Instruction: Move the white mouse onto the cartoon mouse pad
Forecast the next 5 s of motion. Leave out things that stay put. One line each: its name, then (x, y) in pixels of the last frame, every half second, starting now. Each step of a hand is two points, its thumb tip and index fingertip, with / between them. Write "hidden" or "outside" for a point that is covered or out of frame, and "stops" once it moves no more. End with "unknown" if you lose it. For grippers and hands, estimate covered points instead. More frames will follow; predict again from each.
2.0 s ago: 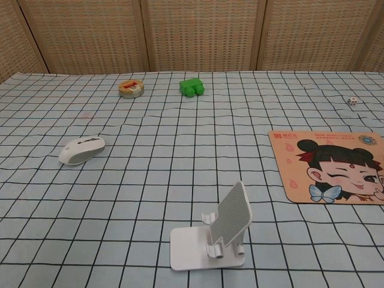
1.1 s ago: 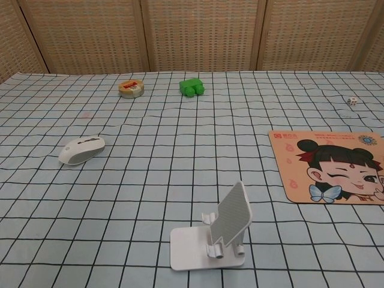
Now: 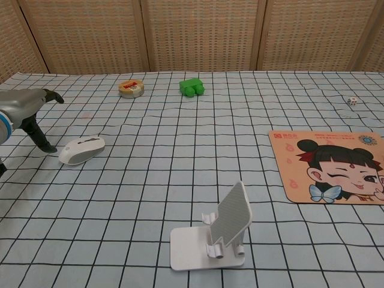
white computer mouse: (82, 150) (82, 150) (86, 146) (87, 146) (90, 145) (102, 133) (142, 126) (188, 131) (212, 136) (237, 139) (246, 148)
left hand: (56, 151)/(63, 103) (70, 159)/(74, 121) (79, 166)/(82, 130) (81, 165)/(84, 133) (82, 161)/(88, 133) (95, 149)/(99, 120) (133, 142)/(140, 113) (177, 148)/(185, 118) (200, 152)/(209, 123) (224, 155)/(233, 125) (235, 155)/(248, 110)

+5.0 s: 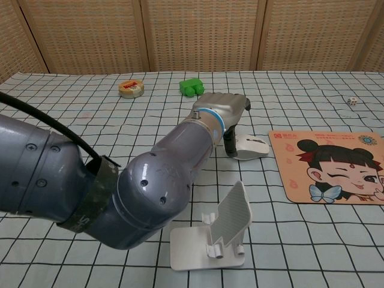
left hand: (235, 155)/(248, 110) (207, 134)/(218, 83) (82, 104)/(91, 41) outside outside outside outside outside outside outside outside
right hand: outside outside outside outside (383, 87)/(371, 28) (283, 123)/(268, 76) (261, 148)/(245, 111) (257, 159)/(243, 125) (251, 164)/(239, 131) (247, 164)/(237, 136) (253, 154)/(241, 128)

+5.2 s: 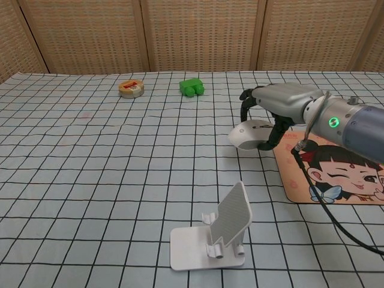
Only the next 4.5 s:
white computer mouse: (253, 134) (292, 131) (314, 140) (327, 149) (335, 158) (340, 162) (335, 158) (332, 160) stops
right hand: (258, 148)/(244, 122) (301, 141)/(278, 122) (327, 148)/(297, 134) (342, 156)/(310, 144) (352, 165)/(317, 153) (359, 168)/(320, 157) (353, 162)/(316, 153) (353, 162)/(306, 147) (366, 135)/(321, 107) (383, 87)/(354, 48)

